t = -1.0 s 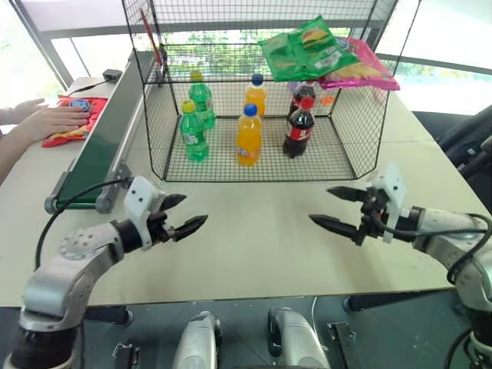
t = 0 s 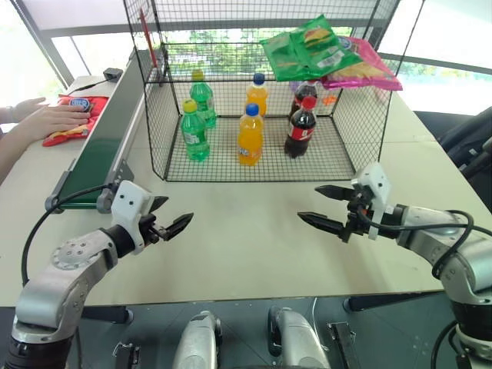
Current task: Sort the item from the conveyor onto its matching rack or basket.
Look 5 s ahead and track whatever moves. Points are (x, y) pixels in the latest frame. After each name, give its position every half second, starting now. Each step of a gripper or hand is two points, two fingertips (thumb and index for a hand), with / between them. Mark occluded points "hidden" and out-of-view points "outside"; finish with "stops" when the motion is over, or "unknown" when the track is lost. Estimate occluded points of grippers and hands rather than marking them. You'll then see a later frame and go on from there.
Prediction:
red snack bag: (75, 121) (68, 108) (81, 84) (126, 64) (119, 73) (107, 91) (98, 115) (90, 139) (89, 147) (84, 128) (129, 85)
left gripper: (169, 198)/(194, 213) (179, 198)/(202, 215) (180, 197)/(203, 214) (178, 197)/(202, 214) (146, 173)/(171, 196) (34, 142)/(48, 154) (51, 144)/(53, 160) (63, 148)/(71, 163) (70, 155)/(73, 164) (68, 129)/(72, 139) (113, 80)/(116, 94)
right gripper: (314, 189)/(297, 214) (315, 188)/(297, 213) (315, 187)/(297, 212) (313, 187)/(295, 212) (317, 179)/(299, 204) (284, 176)/(269, 207) (282, 174)/(267, 206) (289, 170)/(273, 202) (291, 169)/(274, 200) (310, 158)/(291, 188) (336, 134)/(314, 164)
hand on the left: (45, 98)/(56, 107) (45, 98)/(54, 107) (43, 99)/(50, 108) (43, 100)/(48, 110) (38, 101)/(43, 109) (34, 99)/(38, 106) (34, 100)/(38, 107) (35, 101)/(39, 108) (39, 101)/(43, 108) stops
hand on the right: (61, 106)/(84, 108) (58, 90)/(80, 93) (74, 69)/(94, 68) (116, 62)/(136, 51) (39, 113)/(47, 119) outside outside outside outside outside outside

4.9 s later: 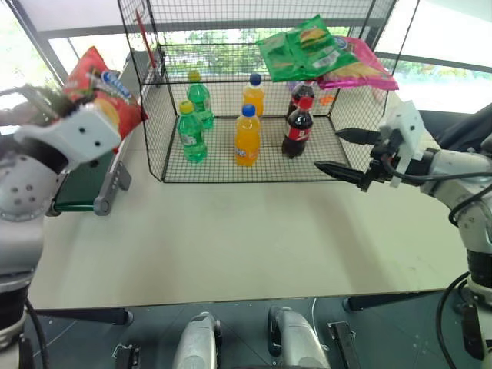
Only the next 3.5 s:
red snack bag: (100, 100) (209, 44) (192, 37) (204, 38) (212, 20) (210, 42) (214, 42) (217, 41)
left gripper: (91, 97)/(94, 109) (175, 32)/(177, 52) (175, 32)/(179, 47) (196, 38)/(200, 52) (199, 15)/(205, 29) (197, 40)/(203, 53) (205, 37)/(213, 54) (203, 33)/(226, 60)
right gripper: (334, 133)/(314, 163) (339, 138)/(317, 167) (359, 131)/(331, 159) (364, 133)/(334, 161) stops

